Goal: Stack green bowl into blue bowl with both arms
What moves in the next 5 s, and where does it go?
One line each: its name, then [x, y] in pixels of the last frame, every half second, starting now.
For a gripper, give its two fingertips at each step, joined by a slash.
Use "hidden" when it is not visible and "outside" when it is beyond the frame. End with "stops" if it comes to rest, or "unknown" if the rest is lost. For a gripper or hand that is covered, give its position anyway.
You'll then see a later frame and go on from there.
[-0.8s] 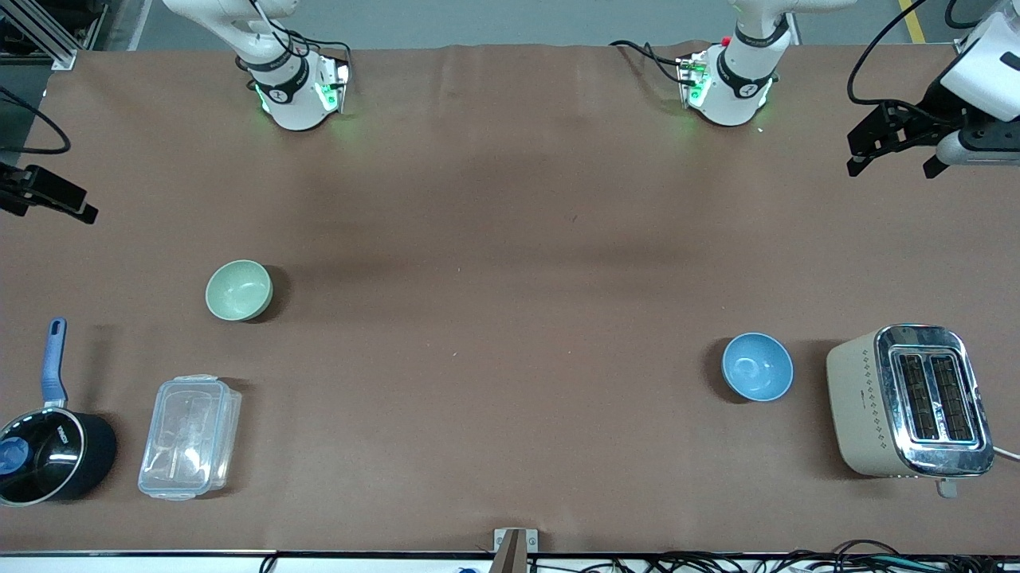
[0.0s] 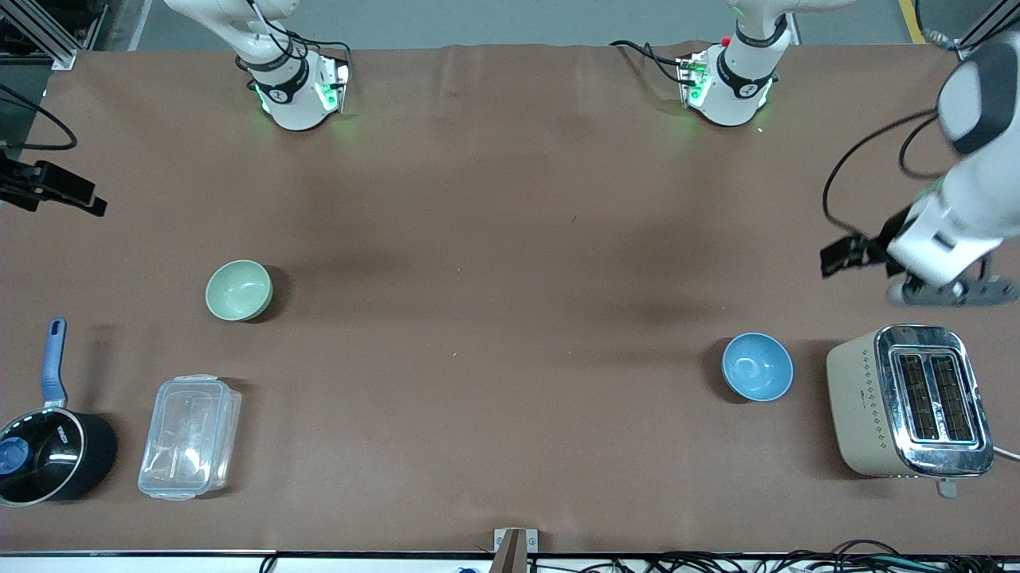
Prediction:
green bowl: [239, 291] [239, 291] [239, 291] [239, 291] [238, 285] [237, 273] [297, 266] [373, 275] [450, 284] [475, 291] [479, 297]
blue bowl: [757, 368] [757, 368] [757, 368] [753, 370] [671, 360] [546, 332] [491, 299] stops
robot's left gripper: [825, 273]/[884, 272] [773, 347]/[820, 347] [784, 366]/[813, 364] [788, 369]/[791, 369] [715, 372]/[718, 372] [574, 325]/[577, 324] [517, 292]/[519, 292] [505, 307]/[523, 305] [650, 358]/[702, 343] [819, 333]/[883, 325] [878, 234]/[952, 232]
robot's right gripper: [42, 206]/[103, 211] [139, 264]/[189, 265] [186, 276]/[230, 276] [205, 285]/[239, 284] [218, 288]/[223, 288] [201, 271]/[203, 271] [277, 257]/[280, 257] [385, 262]/[388, 263] [438, 273]/[440, 273] [449, 285]/[452, 285] [450, 288]/[452, 289]

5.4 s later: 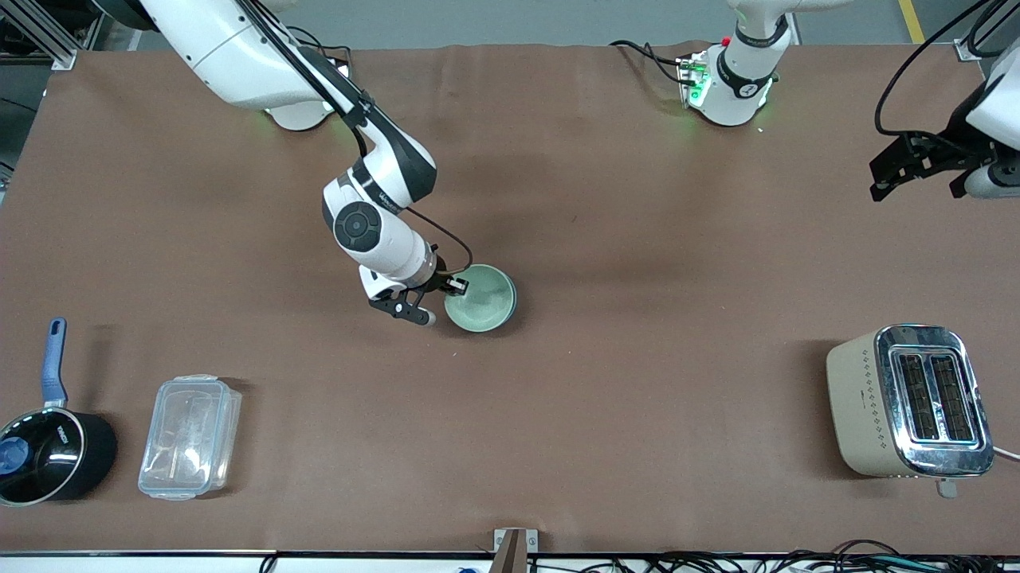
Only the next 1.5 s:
robot's left gripper: [875, 198]/[948, 194] [864, 179]/[937, 176] [863, 206]/[934, 204] [851, 206]/[919, 206]
robot's right gripper: [451, 290]/[454, 291] [451, 288]/[462, 292] [403, 272]/[438, 283] [187, 249]/[241, 262]

